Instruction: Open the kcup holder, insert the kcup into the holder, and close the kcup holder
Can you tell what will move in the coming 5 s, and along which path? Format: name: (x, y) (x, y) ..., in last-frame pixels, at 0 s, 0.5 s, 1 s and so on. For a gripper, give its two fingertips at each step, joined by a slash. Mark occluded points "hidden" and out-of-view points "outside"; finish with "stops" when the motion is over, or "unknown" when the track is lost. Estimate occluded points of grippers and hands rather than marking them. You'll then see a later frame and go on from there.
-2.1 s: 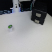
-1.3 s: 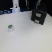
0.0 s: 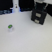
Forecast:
black k-cup holder drawer with beige handle: (39, 14) (39, 14) (39, 14) (39, 14) (39, 14) (39, 15) (39, 16) (38, 17) (38, 17) (38, 18) (38, 18)
robot gripper with teal fingertips: (36, 9)/(43, 11) (36, 12)/(43, 15) (36, 16)/(42, 18) (35, 16)/(41, 19) (36, 16)/(40, 18) (35, 18)/(40, 20) (34, 20)/(39, 22) (34, 21)/(39, 24) (33, 22)/(39, 25) (33, 22)/(39, 25) (33, 23)/(39, 26)

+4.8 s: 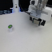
black k-cup holder drawer with beige handle: (38, 18) (38, 18) (38, 18) (38, 18) (38, 18) (38, 19) (38, 19) (38, 19) stops
robot gripper with teal fingertips: (33, 23)/(39, 25) (33, 23)/(39, 26) (33, 23)/(39, 26) (33, 23)/(39, 26) (32, 24)/(39, 27) (32, 24)/(39, 27) (32, 24)/(38, 27) (32, 24)/(38, 28) (32, 25)/(38, 28) (32, 25)/(38, 28) (31, 26)/(39, 30)

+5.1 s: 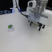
robot gripper with teal fingertips: (31, 26)/(39, 31) (27, 25)/(34, 32) (24, 25)/(29, 33) (20, 24)/(23, 33) (16, 24)/(18, 33) (13, 24)/(12, 34) (12, 24)/(11, 33) (11, 23)/(11, 32) (12, 21)/(11, 29) (10, 23)/(9, 31) (10, 24)/(9, 32)

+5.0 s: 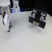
white k-cup with green lid: (10, 28) (10, 28) (10, 28) (10, 28) (11, 25) (14, 17) (18, 11) (23, 7) (27, 7) (30, 6) (33, 6)
robot gripper with teal fingertips: (10, 24)/(9, 32) (10, 24)/(9, 32) (10, 24)/(9, 32) (10, 25)/(9, 31) (10, 22)/(10, 27) (13, 15)/(13, 19) (16, 9)/(17, 12) (21, 5)/(23, 8) (24, 5)/(28, 7) (28, 4)/(31, 6) (30, 5)/(34, 7)

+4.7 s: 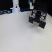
white k-cup with green lid: (32, 6) (33, 7) (35, 8) (35, 9) (36, 10) (37, 10) (37, 11) (38, 11) (38, 11) (39, 11) (38, 13)
robot gripper with teal fingertips: (29, 4)/(33, 6) (31, 5)/(35, 7) (32, 6)/(37, 9) (33, 8)/(38, 10) (34, 8)/(38, 10) (34, 9)/(39, 11) (35, 9)/(39, 11) (35, 10)/(40, 12) (36, 10)/(40, 12) (37, 9)/(41, 12) (36, 11)/(40, 13)

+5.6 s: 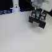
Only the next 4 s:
white k-cup with green lid: (38, 15) (38, 15) (38, 16) (38, 17) (38, 17) (38, 17) (38, 17) (38, 17) hidden
robot gripper with teal fingertips: (36, 13)/(40, 16) (36, 14)/(40, 16) (35, 14)/(41, 17) (35, 13)/(42, 16) (35, 11)/(43, 14) (33, 12)/(42, 14) (31, 14)/(40, 16) (30, 19)/(39, 23) (31, 24)/(40, 27)

